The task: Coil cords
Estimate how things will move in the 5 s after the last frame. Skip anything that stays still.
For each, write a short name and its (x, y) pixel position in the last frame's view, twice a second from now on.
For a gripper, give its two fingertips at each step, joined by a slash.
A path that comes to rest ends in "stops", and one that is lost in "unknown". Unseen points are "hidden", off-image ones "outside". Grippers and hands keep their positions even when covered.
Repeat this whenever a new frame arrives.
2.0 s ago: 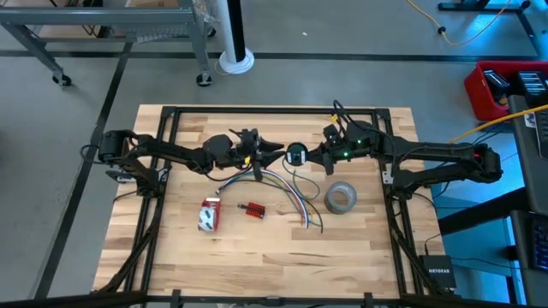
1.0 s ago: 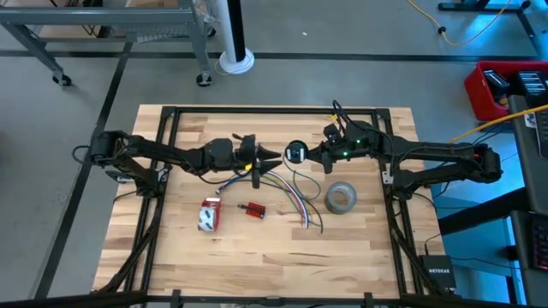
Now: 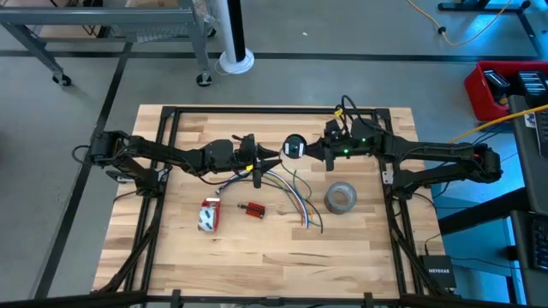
black round cord spool: (295, 146) (295, 147) (293, 148) (290, 149) (294, 139) (303, 137) (305, 148) (302, 143) (296, 133) (296, 126) (295, 124)
thin green cord: (295, 179) (292, 178) (289, 177) (287, 178) (286, 179) (284, 174) (280, 165) (280, 167) (283, 177) (281, 183) (278, 181)
robot's left gripper: (280, 154)/(282, 160) (280, 151)/(281, 156) (277, 141)/(277, 141) (284, 152)/(284, 153) (280, 170)/(280, 170) (274, 171)/(274, 171) (264, 139)/(264, 139) (279, 138)/(279, 138) (283, 168)/(283, 169) (276, 185)/(276, 185) (269, 180)/(269, 181)
robot's right gripper: (299, 151)/(299, 150) (299, 148)/(299, 148) (302, 156)/(302, 155) (293, 154)/(293, 154) (299, 140)/(299, 140) (309, 138)/(309, 138) (313, 154)/(313, 154) (310, 147)/(310, 147) (302, 136)/(302, 136) (301, 130)/(301, 130) (300, 128)/(300, 128)

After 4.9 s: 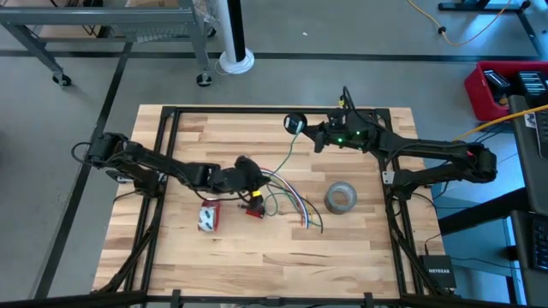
black round cord spool: (295, 123) (295, 130) (295, 136) (295, 139) (295, 151) (293, 149) (292, 146) (292, 144) (291, 140) (273, 117) (278, 130)
robot's left gripper: (270, 180)/(270, 180) (267, 174)/(270, 179) (261, 157)/(264, 161) (250, 155)/(253, 158) (273, 141)/(275, 144) (279, 146)/(280, 149) (282, 148)/(283, 152) (284, 147)/(284, 147) (282, 139)/(282, 139) (269, 123)/(269, 123) (275, 137)/(275, 137)
robot's right gripper: (300, 128)/(300, 128) (300, 132)/(300, 132) (300, 141)/(300, 141) (301, 144)/(301, 144) (300, 154)/(300, 154) (298, 152)/(298, 152) (297, 150)/(297, 150) (296, 149)/(296, 149) (296, 145)/(296, 144) (296, 150)/(297, 146) (297, 140)/(299, 137)

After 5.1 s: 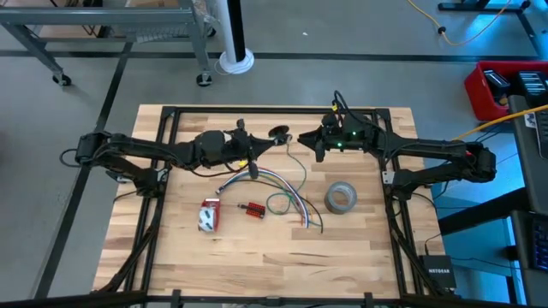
black round cord spool: (280, 135) (272, 143) (271, 144) (253, 124) (222, 107) (271, 127) (289, 160) (290, 157) (286, 154) stops
thin green cord: (288, 187) (287, 188) (285, 188) (271, 179) (250, 169) (266, 179) (277, 195) stops
robot's left gripper: (274, 141)/(274, 141) (266, 150)/(266, 150) (264, 153)/(264, 153) (256, 135)/(256, 135) (220, 120)/(220, 120) (263, 137)/(263, 137) (281, 166)/(281, 166) (282, 159)/(282, 159) (277, 157)/(277, 157) stops
robot's right gripper: (297, 140)/(299, 137) (297, 141)/(299, 138) (297, 142)/(299, 138) (297, 141)/(298, 138) (297, 141)/(298, 138) (297, 141)/(298, 138) (296, 148)/(296, 145) (298, 156)/(298, 152) (299, 155)/(300, 151) (298, 153)/(298, 148) (292, 154)/(291, 149)

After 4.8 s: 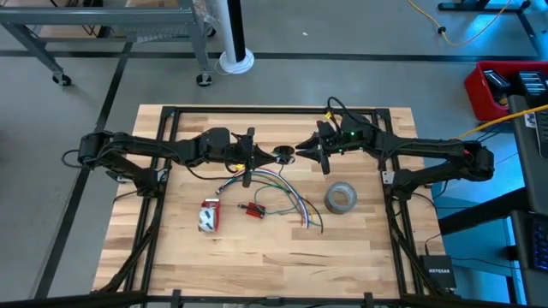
black round cord spool: (283, 155) (283, 154) (284, 154) (284, 154) (284, 153) (283, 153) (283, 153) (283, 152) (287, 138) (292, 115) (295, 115)
thin green cord: (276, 193) (276, 193) (276, 193) (276, 193) (276, 193) (277, 193) (277, 193) (277, 193) (279, 188) (282, 180) (283, 180)
robot's left gripper: (276, 159)/(276, 159) (276, 159)/(276, 159) (277, 159)/(277, 159) (277, 159)/(277, 159) (277, 159)/(277, 159) (277, 160)/(277, 160) (277, 159)/(277, 159) (275, 159)/(275, 160) (269, 156)/(269, 161) (264, 147)/(266, 151) (280, 140)/(282, 143)
robot's right gripper: (296, 154)/(295, 148) (289, 154)/(289, 148) (288, 155)/(288, 154) (288, 154)/(288, 154) (287, 153)/(286, 148) (288, 154)/(286, 148) (287, 153)/(287, 152) (287, 150)/(287, 150) (286, 143)/(286, 143) (297, 115)/(297, 115) (301, 115)/(301, 115)

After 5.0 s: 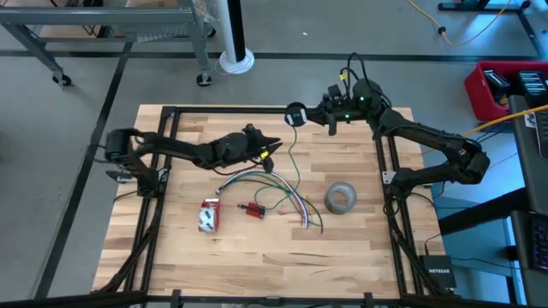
black round cord spool: (295, 115) (295, 114) (295, 114) (295, 114) (292, 118) (291, 122) (290, 120) (289, 118) (287, 112) (281, 117) (279, 124)
robot's left gripper: (280, 140)/(282, 143) (283, 145)/(285, 147) (287, 149)/(289, 152) (285, 142)/(289, 148) (289, 145)/(292, 150) (289, 136)/(292, 141) (289, 139)/(293, 143) (289, 139)/(292, 143) (291, 142)/(291, 143) (296, 147)/(296, 147) (300, 153)/(300, 153)
robot's right gripper: (301, 115)/(301, 115) (301, 115)/(301, 115) (301, 114)/(301, 114) (300, 115)/(300, 115) (297, 118)/(297, 118) (295, 123)/(295, 123) (295, 120)/(295, 120) (295, 119)/(295, 119) (292, 113)/(292, 113) (282, 116)/(282, 116) (285, 124)/(285, 124)

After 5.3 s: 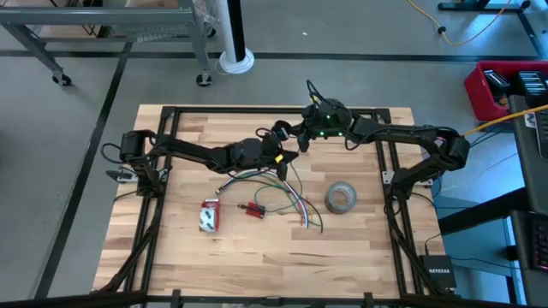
black round cord spool: (282, 131) (283, 133) (282, 134) (281, 133) (278, 129) (275, 123) (275, 118) (276, 114) stops
thin green cord: (285, 184) (283, 182) (275, 176) (269, 172) stops
robot's left gripper: (298, 154)/(298, 154) (293, 149)/(293, 149) (283, 139)/(283, 139) (265, 129)/(265, 129) (259, 134)/(259, 134) (261, 139)/(262, 139) (262, 143)/(265, 146) (263, 146)/(266, 149) (273, 143)/(277, 145) stops
robot's right gripper: (287, 131)/(287, 131) (289, 133)/(289, 133) (288, 135)/(288, 135) (288, 135)/(288, 135) (283, 130)/(283, 130) (281, 123)/(281, 123) (281, 120)/(281, 120) (282, 115)/(282, 115) stops

